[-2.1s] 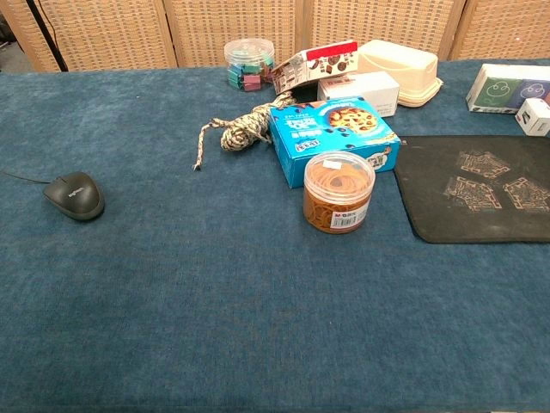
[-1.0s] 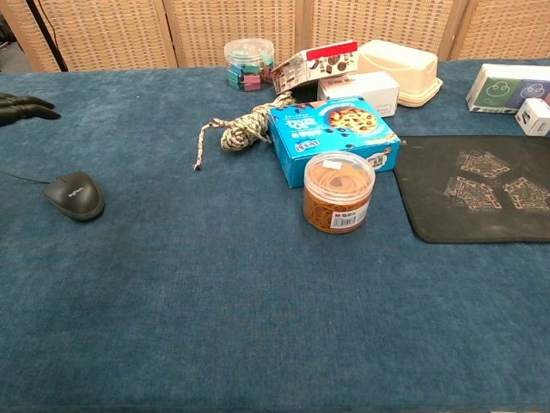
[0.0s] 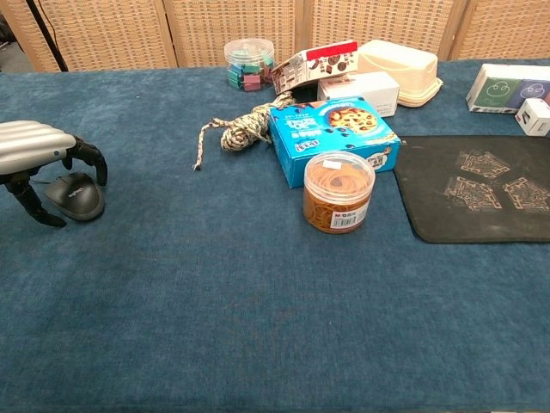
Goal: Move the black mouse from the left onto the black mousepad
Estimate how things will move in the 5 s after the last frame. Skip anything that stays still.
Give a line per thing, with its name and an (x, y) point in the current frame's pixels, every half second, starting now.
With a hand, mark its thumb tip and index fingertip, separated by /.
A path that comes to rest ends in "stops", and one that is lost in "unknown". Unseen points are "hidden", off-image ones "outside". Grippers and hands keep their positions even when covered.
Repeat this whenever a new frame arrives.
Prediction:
black wired mouse: (75, 196) (75, 191) (125, 194) (271, 230) (347, 263) (362, 272) stops
left robot hand: (64, 225)/(102, 183) (68, 217)/(99, 179) (115, 224)/(153, 182) (251, 263)/(304, 220) (326, 291)/(401, 231) (298, 243)/(404, 129) (229, 169)/(338, 19) outside outside outside outside
right robot hand: outside outside outside outside outside outside outside outside (510, 269)/(454, 133) (418, 316)/(373, 178) (371, 311)/(347, 178)

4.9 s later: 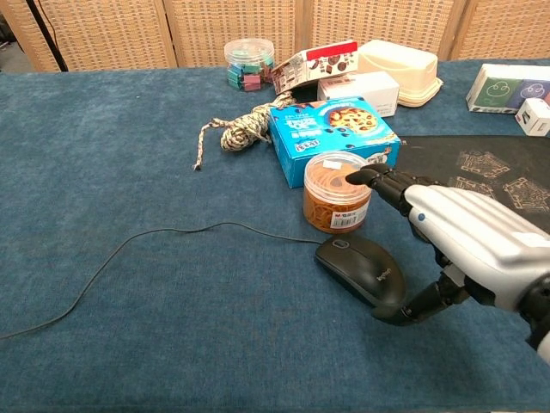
black wired mouse: (362, 272) (362, 272) (362, 257) (363, 250) (363, 250) (363, 250) (363, 250) (364, 246) (365, 223) (395, 180) (460, 149)
right robot hand: (374, 313)/(347, 178) (363, 304)/(347, 177) (376, 288)/(369, 166) (380, 279)/(377, 163) (379, 268)/(382, 149) (364, 283)/(369, 168) (358, 275)/(365, 167) (358, 272)/(366, 171) (362, 250)/(369, 182) (389, 205)/(401, 140) (448, 165)/(466, 113)

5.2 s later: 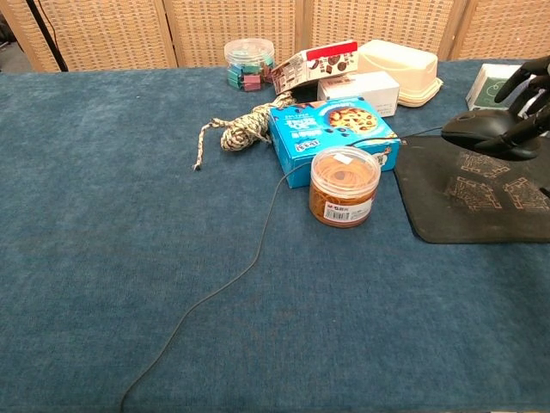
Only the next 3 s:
black wired mouse: (490, 134) (496, 157) (504, 175) (506, 174) (498, 181) stops
right robot hand: (476, 146)/(497, 100) (483, 167)/(506, 123) (490, 183)/(516, 142) (492, 182)/(517, 141) (483, 191)/(513, 134) (472, 169)/(512, 81) outside

